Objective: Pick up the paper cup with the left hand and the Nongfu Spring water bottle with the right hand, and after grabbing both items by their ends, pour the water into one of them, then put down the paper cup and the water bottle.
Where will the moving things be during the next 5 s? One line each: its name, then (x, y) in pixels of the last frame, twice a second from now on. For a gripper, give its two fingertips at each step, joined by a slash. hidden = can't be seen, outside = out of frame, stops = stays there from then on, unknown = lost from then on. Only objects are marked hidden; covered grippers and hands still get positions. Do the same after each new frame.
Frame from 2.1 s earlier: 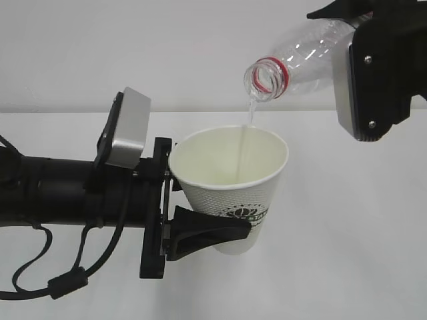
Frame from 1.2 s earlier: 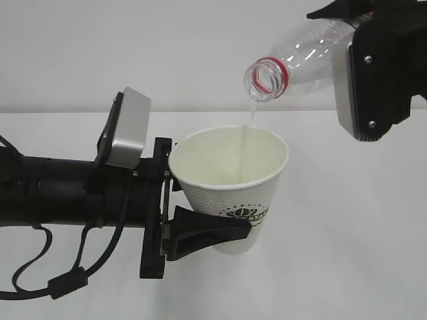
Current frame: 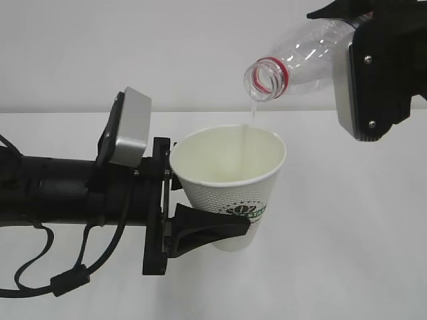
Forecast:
white paper cup with green logo: (228, 185) (227, 183) (227, 183) (227, 181) (228, 189) (229, 194) stops
robot's left gripper: (241, 182)/(249, 222) (239, 180)/(248, 219) (239, 180)/(248, 219) (241, 178)/(249, 218) (242, 184)/(249, 225) (243, 190)/(249, 233) stops

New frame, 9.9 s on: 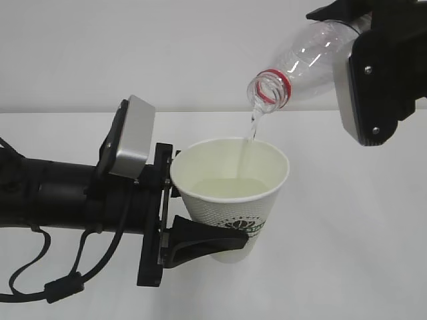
clear plastic water bottle: (321, 55) (321, 55) (321, 55) (322, 55) (320, 55) (318, 53) (316, 50) (314, 41) (315, 37) (319, 31) (327, 22)
robot's right gripper: (321, 63)/(312, 20) (322, 62)/(313, 19) (322, 62)/(313, 19) (322, 62)/(314, 19) (322, 62)/(314, 19) (307, 72)/(301, 27) (300, 76)/(300, 29) (294, 77)/(302, 30) (293, 77)/(302, 30) (291, 74)/(303, 28) (302, 56)/(326, 19)

